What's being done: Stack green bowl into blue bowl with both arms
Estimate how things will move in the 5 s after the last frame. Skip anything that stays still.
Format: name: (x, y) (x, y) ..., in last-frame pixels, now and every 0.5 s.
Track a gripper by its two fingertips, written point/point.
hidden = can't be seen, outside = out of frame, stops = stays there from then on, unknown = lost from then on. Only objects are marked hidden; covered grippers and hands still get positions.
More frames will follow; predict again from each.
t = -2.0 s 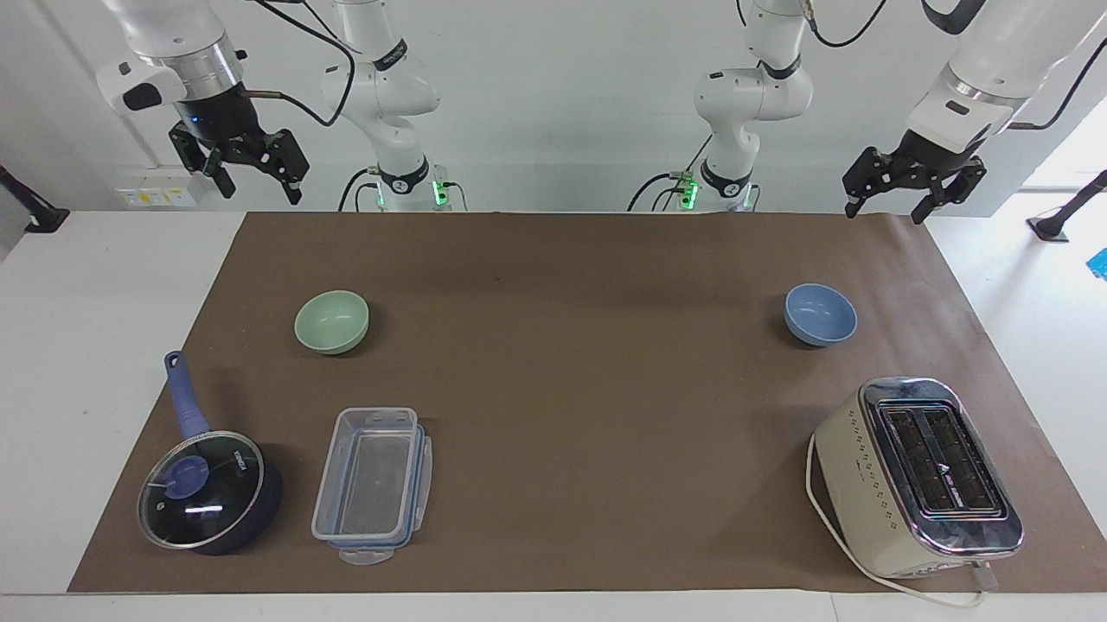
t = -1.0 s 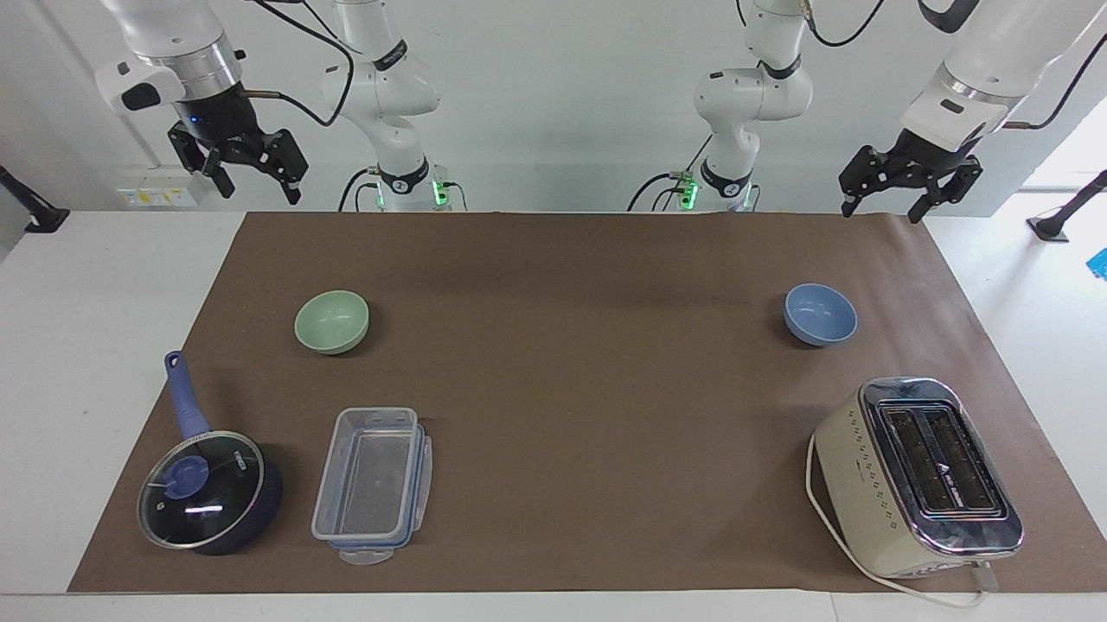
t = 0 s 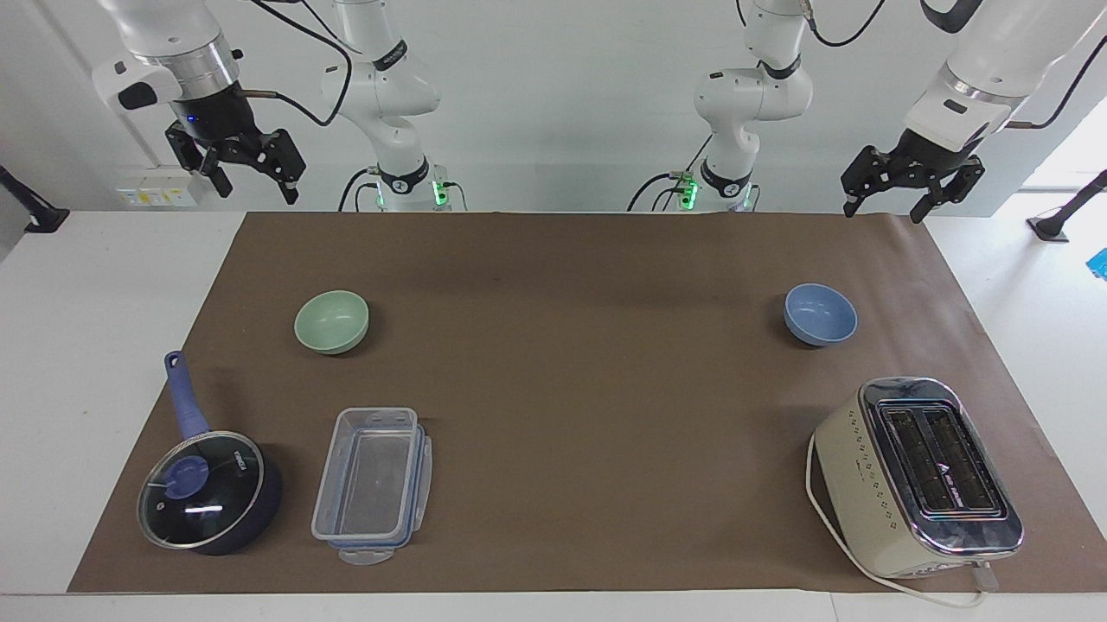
robot's left gripper: (853, 212)/(915, 217) (853, 212)/(915, 217) (853, 212)/(915, 217) (853, 212)/(915, 217) (853, 213)/(915, 217) (853, 213)/(915, 217) (853, 213)/(915, 217) (853, 213)/(914, 217) (853, 213)/(914, 217) (851, 215)/(913, 220) (865, 250)/(920, 253)

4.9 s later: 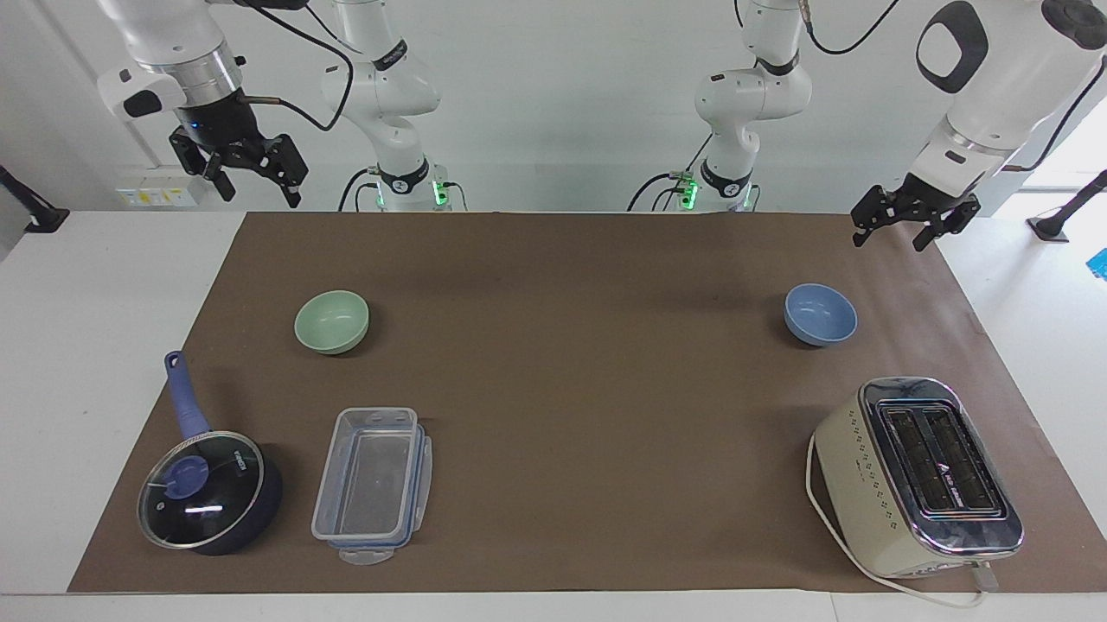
green bowl: (332, 321) (332, 321) (332, 321) (332, 321) (332, 321) (332, 321) (339, 321) (328, 316) (301, 277) (287, 254) (380, 271)
blue bowl: (820, 314) (820, 314) (820, 314) (820, 314) (817, 312) (811, 300) (742, 292) (631, 300) (606, 310) (593, 316) (593, 316)
robot's left gripper: (862, 244)/(918, 247) (867, 275)/(917, 281) (854, 304)/(897, 310) (838, 317)/(870, 322) (843, 320)/(845, 320) (840, 310)/(842, 310) (772, 302)/(774, 302) (659, 307)/(661, 307) (624, 318)/(626, 318) (608, 317)/(639, 317) (679, 293)/(727, 300)
robot's right gripper: (232, 197)/(293, 203) (242, 235)/(302, 238) (271, 294)/(326, 291) (273, 318)/(324, 312) (276, 333)/(324, 327) (290, 335)/(319, 330) (305, 332)/(308, 331) (292, 327)/(295, 326) (268, 281)/(270, 281) (250, 263)/(253, 262) (340, 278)/(343, 277)

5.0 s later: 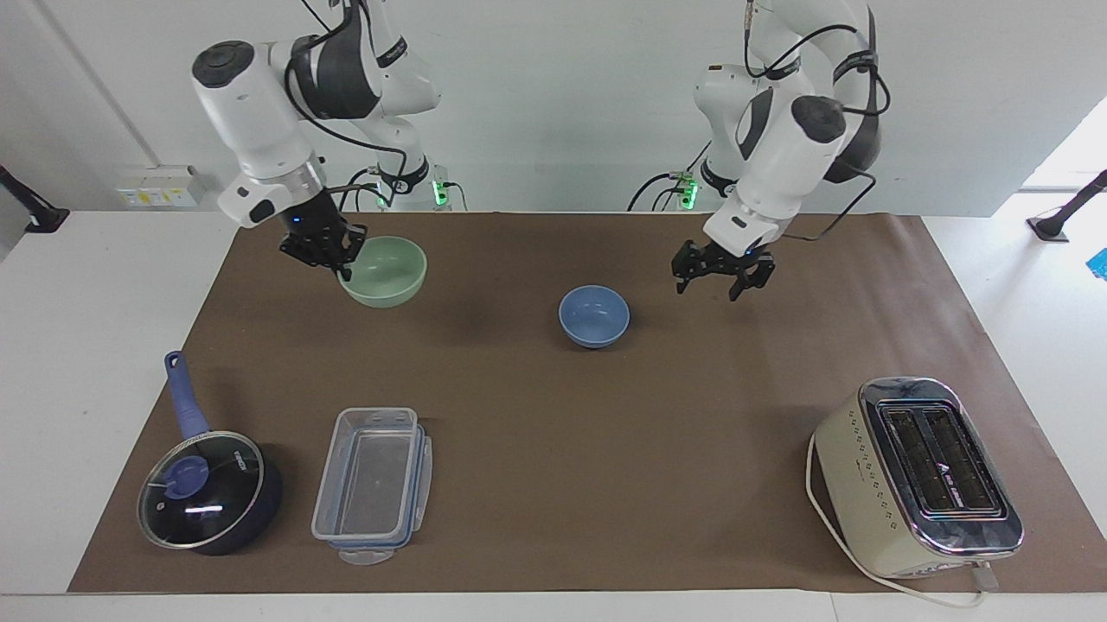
green bowl: (382, 271) (501, 282) (577, 296) (594, 305) stops
robot's left gripper: (682, 292)/(730, 299) (776, 256)/(834, 264) (836, 231)/(898, 238) stops
robot's right gripper: (343, 278)/(346, 277) (466, 286)/(469, 286) (547, 299)/(549, 299) (560, 306)/(563, 306) (558, 312)/(560, 312) (559, 313)/(562, 313) (555, 309)/(565, 309) (525, 312)/(572, 311) (428, 297)/(483, 299) (328, 247)/(388, 251) (266, 214)/(326, 221)

